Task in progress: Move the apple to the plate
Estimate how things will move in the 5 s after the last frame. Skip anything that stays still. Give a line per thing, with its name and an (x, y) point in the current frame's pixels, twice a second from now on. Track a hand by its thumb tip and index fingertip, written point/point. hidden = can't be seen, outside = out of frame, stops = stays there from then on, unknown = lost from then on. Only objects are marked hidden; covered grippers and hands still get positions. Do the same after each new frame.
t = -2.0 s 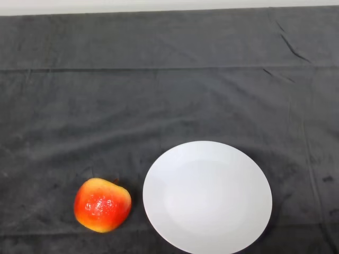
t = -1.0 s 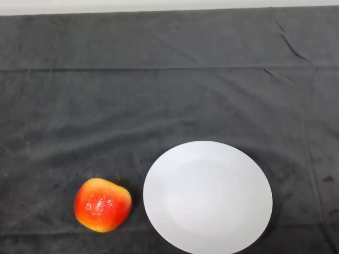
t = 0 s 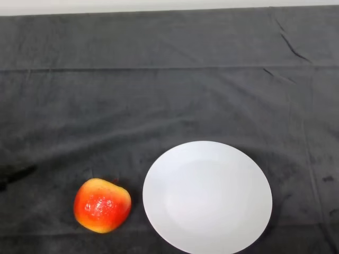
red and yellow apple: (102, 205) (104, 205) (121, 205) (121, 182) (117, 162) (126, 154) (127, 162) (126, 154) (124, 129) (164, 127) (198, 149)
black robot hand: (36, 168)/(0, 90) (79, 195)/(0, 101) (100, 219)/(32, 106) (121, 228)/(70, 116) (139, 224)/(96, 113) (141, 213)/(97, 106) (135, 189)/(123, 133) (136, 180)/(122, 125) (133, 156)/(119, 97) (169, 157)/(164, 94) (199, 179)/(204, 117)

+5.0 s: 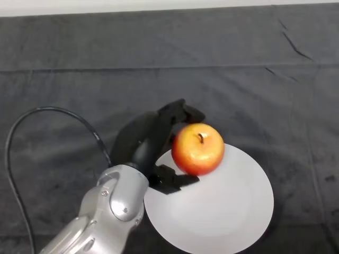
red and yellow apple: (198, 149) (215, 175) (210, 179) (201, 175) stops
black robot hand: (199, 179)/(204, 117) (210, 205)/(227, 144) (204, 208)/(221, 150) (202, 205)/(218, 111) (184, 166)/(168, 32) (136, 143)/(70, 13) (67, 129)/(0, 21) (14, 129)/(0, 37) outside outside outside

